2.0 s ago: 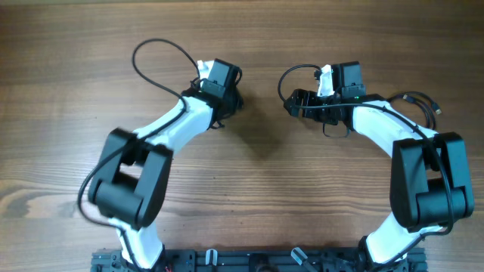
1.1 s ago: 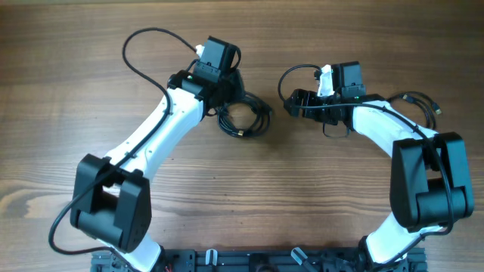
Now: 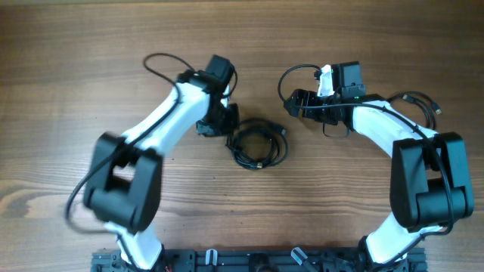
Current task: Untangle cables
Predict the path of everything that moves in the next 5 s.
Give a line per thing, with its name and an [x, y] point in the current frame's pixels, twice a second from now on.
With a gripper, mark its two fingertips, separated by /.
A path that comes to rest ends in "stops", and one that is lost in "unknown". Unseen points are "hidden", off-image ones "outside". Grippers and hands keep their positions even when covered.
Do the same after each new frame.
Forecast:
tangled black cable bundle: [256, 144] [256, 144] [253, 144] [250, 144] [250, 144] [251, 144] [252, 145] [253, 147] [248, 143] [220, 125] [202, 119]
robot's left gripper: [227, 134]/[232, 134] [213, 130]/[222, 128] [199, 125]/[208, 121] [201, 132]/[209, 127] [212, 152]/[220, 147] [222, 149]/[228, 142] [222, 149]/[228, 143] [226, 147]/[226, 147] [221, 139]/[221, 139] [196, 116]/[196, 116] [196, 120]/[196, 120]
robot's right gripper: [286, 105]/[312, 111] [270, 123]/[282, 125] [247, 133]/[254, 135] [254, 113]/[274, 112] [243, 135]/[254, 134] [245, 138]/[252, 138] [245, 138]/[251, 138] [245, 138]/[251, 138] [253, 139]/[253, 139] [251, 139]/[251, 139] [237, 137]/[248, 136]

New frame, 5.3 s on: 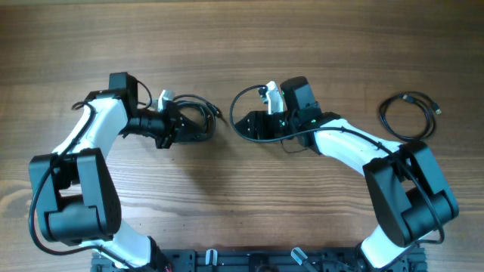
tangled black cable bundle: [193, 119] [191, 120] [221, 132] [233, 139] [235, 141] [236, 141] [239, 145] [244, 150] [246, 155] [244, 152] [243, 152]
robot's left gripper: [202, 129]/[202, 129] [192, 120]/[192, 120] [231, 137]/[231, 137] [228, 121]/[234, 119] [201, 126]/[203, 125] [207, 124]/[210, 122] [218, 126]/[218, 125] [221, 131]/[221, 131] [235, 131]/[235, 131] [244, 125]/[244, 125] [219, 145]/[219, 145]
robot's right gripper: [235, 128]/[249, 127] [216, 133]/[234, 131] [252, 121]/[272, 126] [258, 118]/[280, 124] [258, 117]/[280, 124] [258, 117]/[280, 124] [258, 117]/[280, 124] [245, 121]/[264, 119] [237, 140]/[242, 140] [247, 147]/[249, 147] [241, 128]/[243, 128]

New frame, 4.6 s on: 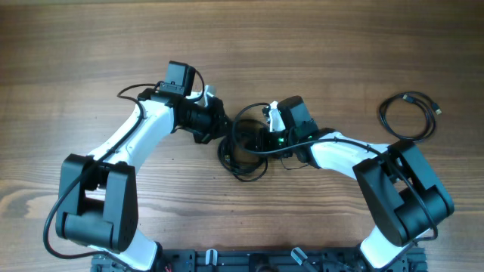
tangled black cable bundle: [244, 151] [243, 153] [240, 157] [239, 160] [239, 162] [240, 163] [240, 163] [243, 162] [247, 159] [253, 159] [245, 162]
robot's left gripper: [238, 129]/[238, 129] [222, 150]/[222, 150] [223, 149]/[223, 149] [205, 133]/[205, 133] [220, 152]/[220, 152] [223, 156]/[223, 156] [223, 155]/[223, 155] [223, 155]/[223, 155] [221, 155]/[221, 155] [221, 155]/[221, 155] [212, 135]/[222, 132]
robot's right gripper: [246, 146]/[248, 146] [247, 124]/[247, 124] [257, 162]/[257, 162] [249, 167]/[253, 168] [242, 132]/[249, 132] [233, 134]/[240, 135] [234, 136]/[237, 137] [233, 140]/[234, 140] [243, 131]/[244, 131] [279, 139]/[279, 140] [260, 138]/[261, 138]

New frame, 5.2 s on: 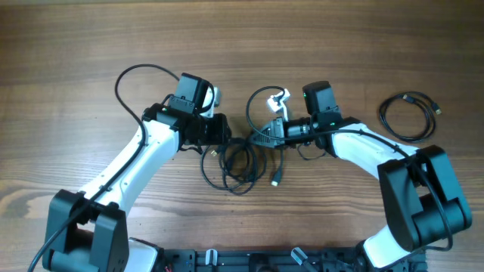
robot's left gripper: [218, 134]/[230, 133] [231, 140]/[241, 145] [218, 136]/[228, 136] [218, 139]/[229, 139] [218, 139]/[229, 138] [218, 139]/[229, 138] [219, 139]/[230, 138] [219, 139]/[230, 138] [217, 139]/[230, 138] [219, 133]/[231, 130] [231, 142]/[243, 138]
robot's right gripper: [249, 140]/[250, 140] [245, 141]/[245, 141] [240, 132]/[245, 134] [242, 123]/[249, 127] [235, 123]/[240, 126] [239, 127]/[239, 127] [249, 131]/[249, 131] [246, 130]/[248, 131] [243, 133]/[244, 133] [235, 136]/[236, 136] [241, 139]/[242, 139]

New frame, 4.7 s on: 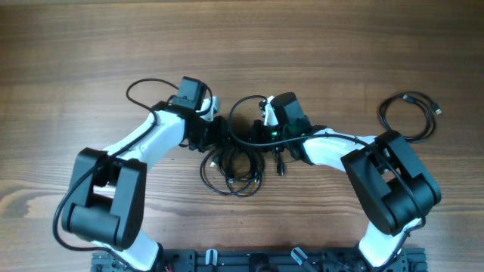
tangled black cable bundle: [237, 168] [238, 168] [244, 165] [244, 165] [244, 165] [241, 165] [240, 162] [239, 158] [244, 147] [238, 152] [232, 152]
robot's left gripper: [222, 143]/[235, 140] [229, 144]/[238, 140] [233, 145]/[240, 142] [233, 133]/[246, 127] [236, 142]/[245, 137] [239, 140]/[239, 140] [215, 122]/[215, 122] [172, 115]/[177, 112] [196, 125]/[200, 123] [200, 129]/[208, 125] [222, 135]/[230, 134]
robot's right gripper: [241, 139]/[241, 140] [241, 139]/[242, 139] [242, 138]/[243, 139] [243, 137]/[244, 138] [243, 137]/[244, 138] [243, 137]/[243, 137] [258, 129]/[258, 129] [271, 121]/[271, 121] [248, 118]/[248, 118] [232, 124]/[232, 124] [231, 123]/[232, 123]

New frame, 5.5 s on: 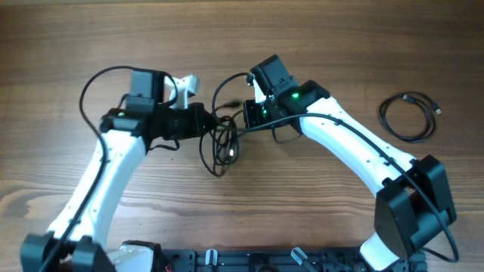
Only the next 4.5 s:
tangled black cable bundle: [224, 141] [226, 138] [225, 134] [220, 135] [227, 135] [235, 132] [234, 134] [231, 144] [230, 153] [232, 157]
robot's left gripper: [217, 122]/[217, 122] [190, 129]/[190, 129] [171, 149]/[193, 136] [162, 155]/[193, 139] [155, 153]/[186, 137] [184, 133]/[211, 129] [195, 131]/[217, 124] [206, 105]/[215, 96] [223, 139]/[234, 134] [218, 147]/[228, 144]
robot's right gripper: [249, 119]/[249, 119] [256, 114]/[256, 114] [247, 103]/[247, 103] [227, 77]/[227, 77] [235, 99]/[235, 99] [233, 103]/[233, 103] [229, 89]/[229, 88] [228, 99]/[228, 99] [225, 102]/[225, 102] [225, 103]/[225, 103]

